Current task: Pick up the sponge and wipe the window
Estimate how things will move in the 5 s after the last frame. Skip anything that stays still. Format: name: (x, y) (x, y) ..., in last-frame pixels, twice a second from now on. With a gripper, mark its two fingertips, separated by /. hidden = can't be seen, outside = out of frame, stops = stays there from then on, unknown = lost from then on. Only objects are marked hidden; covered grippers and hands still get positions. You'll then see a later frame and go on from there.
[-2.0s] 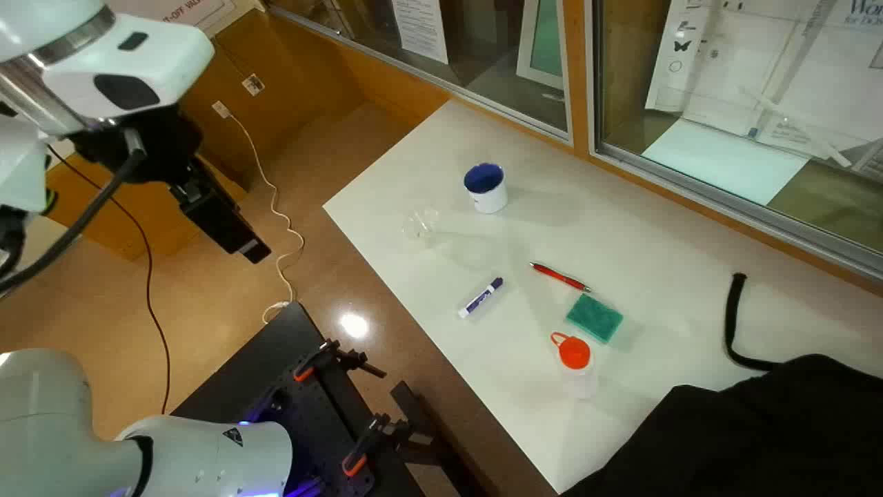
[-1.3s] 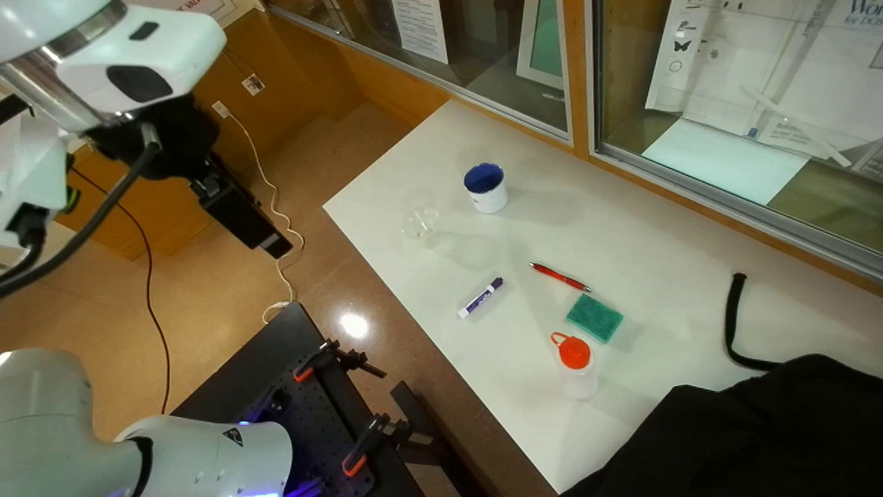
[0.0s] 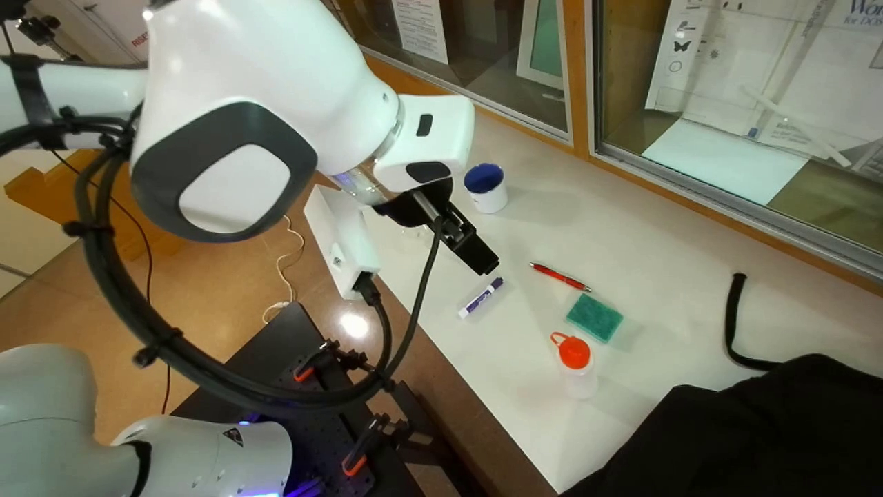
green sponge: (595, 318) (595, 318) (595, 318) (595, 318) (595, 318) (595, 318) (595, 318) (596, 314) (598, 303) (601, 264) (604, 240)
gripper: (493, 264)/(456, 225) (528, 284)/(494, 246) (553, 306)/(523, 272) (569, 311)/(534, 285) (581, 314)/(543, 293) (597, 312)/(558, 294) (608, 316)/(570, 298) (609, 311)/(590, 301) (607, 305)/(604, 303) (613, 261)/(610, 259) (612, 232)/(610, 231)

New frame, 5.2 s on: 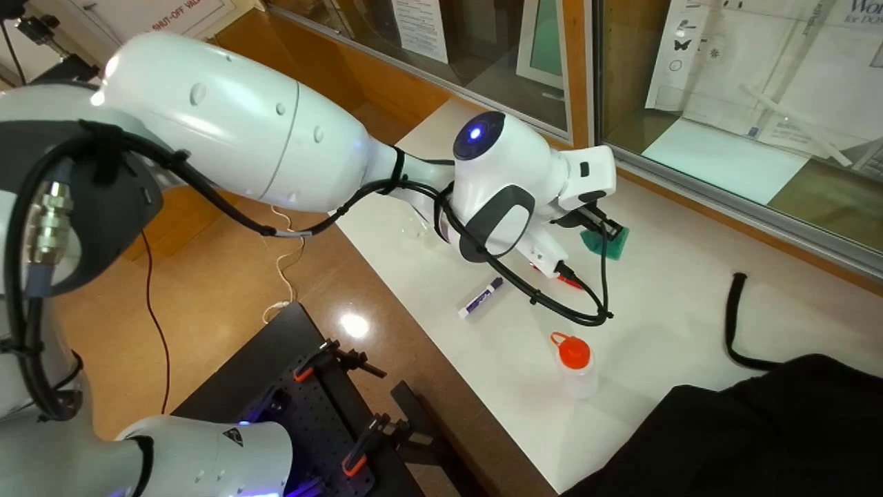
green sponge: (604, 236) (615, 177) (632, 135) (654, 102) (664, 87) (688, 98) (689, 99) (651, 93) (648, 109) (634, 135) (576, 169)
gripper: (612, 232)/(609, 230) (616, 176)/(613, 174) (644, 111)/(640, 110) (669, 68)/(665, 68) (670, 68)/(666, 68) (693, 83)/(688, 84) (713, 92)/(708, 92) (641, 69)/(637, 69) (646, 99)/(642, 99) (684, 123)/(680, 122) (557, 153)/(554, 152)

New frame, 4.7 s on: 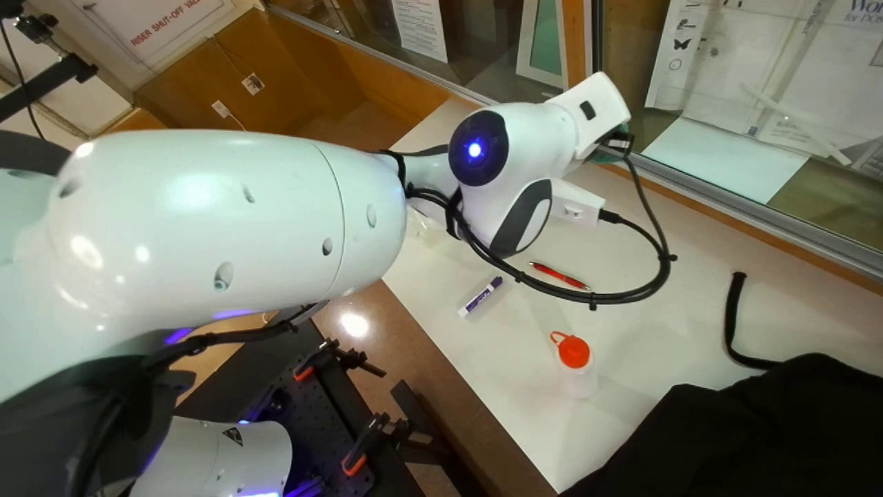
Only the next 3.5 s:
green sponge: (608, 146) (548, 189) (534, 219) (543, 239) (555, 240) (563, 246) stops
gripper: (614, 136)/(610, 135) (536, 179)/(533, 178) (535, 224)/(532, 223) (549, 232)/(546, 232) (560, 232)/(557, 231) (571, 232)/(550, 228) (574, 212)/(535, 204) (552, 192)/(507, 184)

